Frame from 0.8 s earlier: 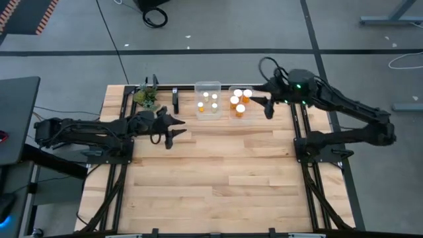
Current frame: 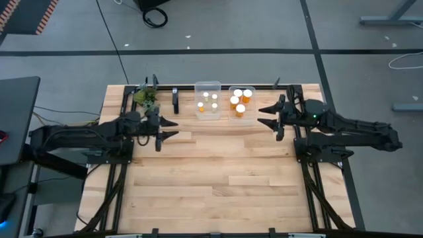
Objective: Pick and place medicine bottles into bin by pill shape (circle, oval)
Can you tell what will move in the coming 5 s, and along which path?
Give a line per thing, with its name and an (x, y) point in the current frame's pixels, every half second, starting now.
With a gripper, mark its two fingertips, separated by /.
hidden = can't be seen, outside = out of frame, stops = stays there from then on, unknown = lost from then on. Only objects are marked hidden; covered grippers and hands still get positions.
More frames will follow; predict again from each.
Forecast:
robot's left gripper: (178, 125)/(179, 131) (167, 122)/(168, 129) (163, 124)/(164, 131) (161, 123)/(162, 130) (165, 128)/(165, 134) (165, 131)/(165, 138) stops
robot's right gripper: (257, 119)/(258, 110) (261, 125)/(261, 116) (262, 130)/(262, 121) (262, 132)/(262, 123) (262, 133)/(262, 124) (261, 136)/(260, 128) (259, 140)/(258, 133) stops

